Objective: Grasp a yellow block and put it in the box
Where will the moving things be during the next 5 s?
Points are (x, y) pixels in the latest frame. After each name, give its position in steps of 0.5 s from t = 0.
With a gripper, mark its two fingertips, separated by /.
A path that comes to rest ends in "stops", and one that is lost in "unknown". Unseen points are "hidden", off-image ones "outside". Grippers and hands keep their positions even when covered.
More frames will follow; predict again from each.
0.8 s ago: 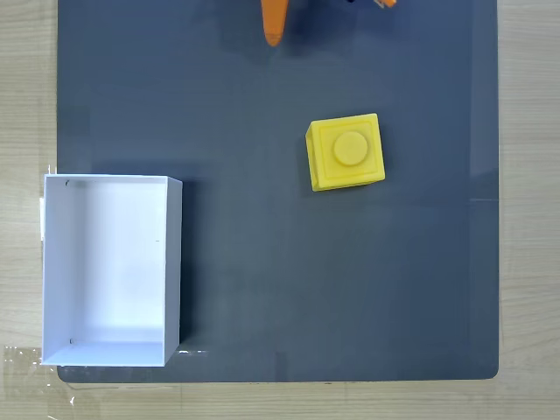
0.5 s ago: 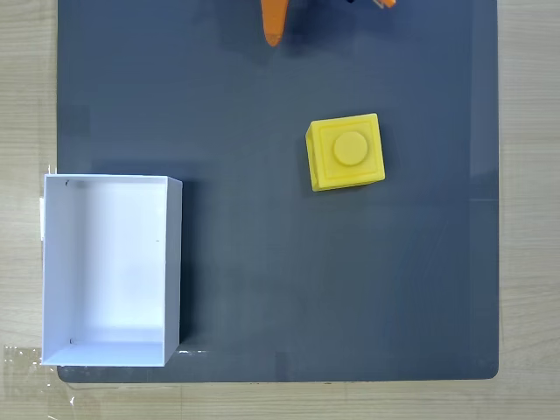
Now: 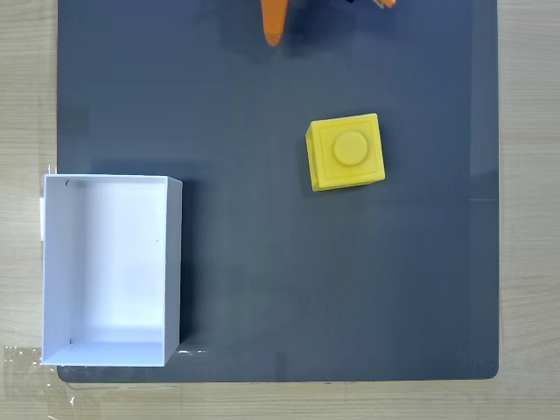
yellow block: (346, 152) (346, 152) (346, 152) (346, 152) (346, 152) (346, 152) (349, 155) (295, 199) (120, 316) (110, 294) (100, 272)
gripper: (274, 46)/(274, 48) (274, 46)/(274, 48) (275, 41)/(276, 43) (329, 69)/(339, 96) (343, 95)/(375, 182) (334, 119)/(358, 195) (336, 126)/(352, 172) (356, 179)/(372, 218) (116, 284)/(90, 333) (96, 263)/(71, 304) (120, 254)/(101, 291)

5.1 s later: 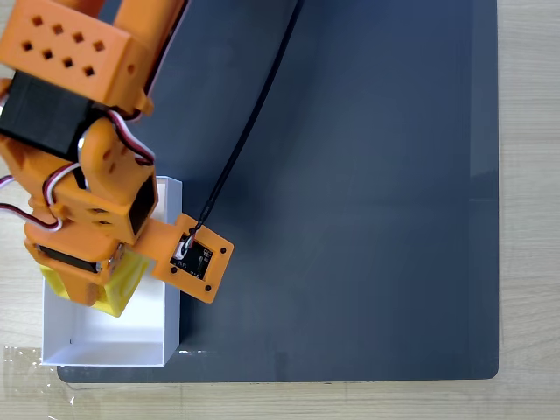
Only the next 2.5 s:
yellow block: (98, 268) (116, 288) stops
gripper: (120, 253)/(102, 291) (120, 253)/(88, 325) (79, 277)/(36, 346) (207, 125)/(206, 127) (281, 51)/(281, 52) (280, 47)/(281, 48)

